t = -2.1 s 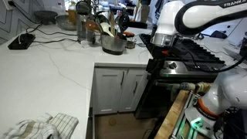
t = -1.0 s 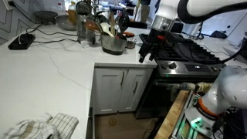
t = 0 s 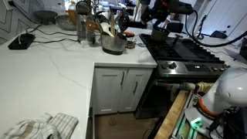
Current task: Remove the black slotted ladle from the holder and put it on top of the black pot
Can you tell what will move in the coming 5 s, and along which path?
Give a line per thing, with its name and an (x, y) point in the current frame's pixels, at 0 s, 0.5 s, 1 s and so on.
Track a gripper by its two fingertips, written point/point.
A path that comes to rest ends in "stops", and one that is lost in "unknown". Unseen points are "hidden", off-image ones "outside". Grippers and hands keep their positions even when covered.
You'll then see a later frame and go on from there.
black slotted ladle: (121, 29) (121, 29) (121, 29) (121, 29) (121, 29) (121, 29) (121, 29) (121, 25) (121, 22) (121, 19) (121, 17)
gripper: (154, 28)/(142, 28) (146, 21)/(138, 22) (137, 16)/(132, 17) (131, 17)/(127, 18) (124, 18)/(122, 19) (122, 19)/(121, 19) (122, 19)/(121, 19) (122, 13)/(121, 13) (122, 8)/(121, 8) (122, 4)/(122, 4) (122, 6)/(121, 6)

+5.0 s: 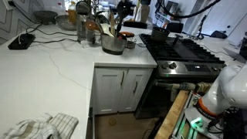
black slotted ladle: (121, 17) hidden hidden hidden (160, 8) (163, 10) (163, 13) (163, 16) (163, 19) (161, 24) (160, 27)
gripper: (122, 6)/(121, 6) (123, 7)/(122, 7) outside outside outside (164, 6)/(163, 6) (164, 6)/(163, 7) (163, 12)/(162, 12) (166, 17)/(165, 17) (165, 20)/(164, 20) (161, 24)/(160, 25)

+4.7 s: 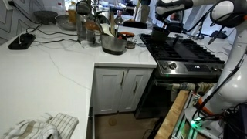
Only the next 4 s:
gripper: (164, 21)/(163, 22) (160, 25)/(159, 26) (159, 26)/(157, 26) (161, 24)/(154, 26) (161, 21)/(152, 24) (163, 16)/(154, 18) (172, 14)/(164, 16) (181, 17)/(176, 18) (184, 16)/(180, 17)

